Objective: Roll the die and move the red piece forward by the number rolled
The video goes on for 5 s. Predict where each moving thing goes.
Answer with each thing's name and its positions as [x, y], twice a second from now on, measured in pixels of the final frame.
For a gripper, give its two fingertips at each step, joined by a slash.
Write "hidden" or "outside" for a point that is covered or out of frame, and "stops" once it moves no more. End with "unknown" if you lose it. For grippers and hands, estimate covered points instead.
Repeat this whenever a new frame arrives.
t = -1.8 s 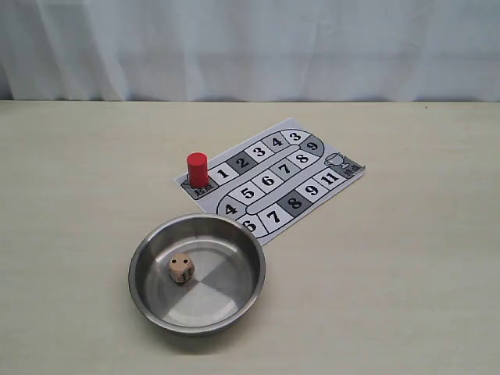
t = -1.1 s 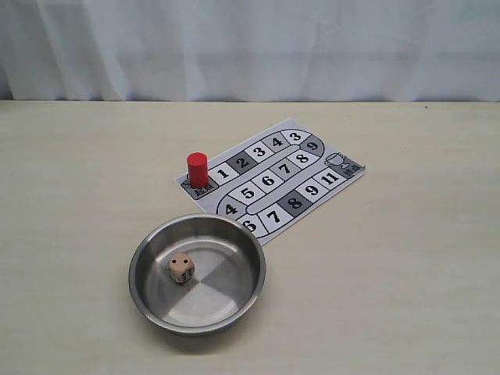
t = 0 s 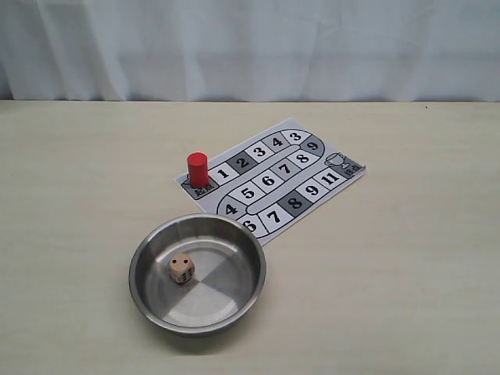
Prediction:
wooden die: [181, 268] [181, 268] [181, 268] [181, 268] hidden hidden hidden hidden [383, 170] [313, 180] [239, 188]
robot's right gripper: outside [334, 183]/[362, 156] [217, 213]/[243, 187] [162, 251]/[195, 223] [153, 272]/[185, 243] [160, 281]/[189, 255] [160, 264]/[180, 246] [293, 161]/[313, 154] [382, 169]/[402, 167] [307, 159]/[344, 166] [335, 168]/[361, 170]

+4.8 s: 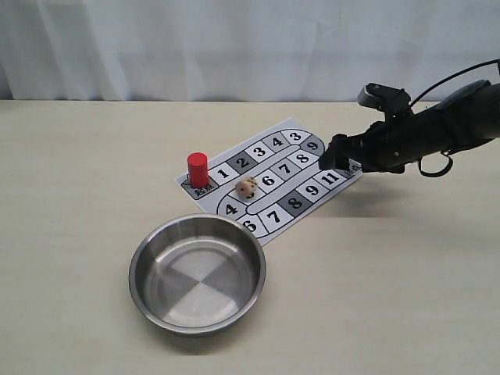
wooden die: [247, 187] [228, 188] [213, 188] stops
robot's right gripper: [321, 164]/[361, 168] [347, 170]/[350, 170] [328, 160]/[330, 159] [261, 160]/[263, 158] [232, 178]/[234, 177] [228, 194]/[230, 193] [226, 202]/[228, 201] [225, 207]/[227, 206] [219, 186]/[234, 179] [179, 160]/[210, 148] [180, 166]/[210, 155]

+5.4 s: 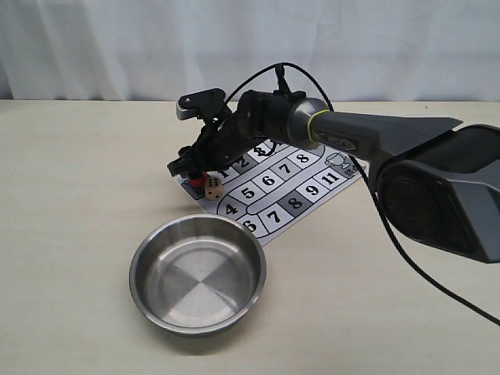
red cylindrical game piece: [197, 170] [201, 167] [203, 158] [215, 152] [226, 145] [237, 139] [248, 140] [259, 141] [268, 137] [277, 132] [288, 130]
robot's right gripper: [181, 172]/[211, 160] [187, 169]/[205, 162] [190, 159]/[209, 153] [207, 152]/[226, 146] [208, 163]/[226, 157] [224, 142]/[242, 137] [228, 147]/[246, 141] [247, 144]/[265, 139] [261, 116]/[279, 111] [268, 136]/[285, 132] [288, 121]/[306, 117]

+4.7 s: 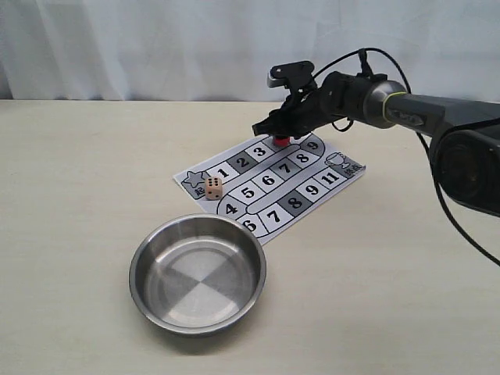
red cylindrical game piece: [281, 130] [293, 130] [302, 122] [306, 109] [311, 129] [314, 133] stops
robot's right gripper: [269, 130]/[287, 126] [290, 130]/[307, 127] [289, 126]/[307, 122] [293, 103]/[311, 99] [299, 135]/[317, 132] [298, 138]/[320, 135] [296, 119]/[328, 116] [360, 144]/[363, 144] [424, 171]/[427, 171] [485, 145]/[489, 145] outside

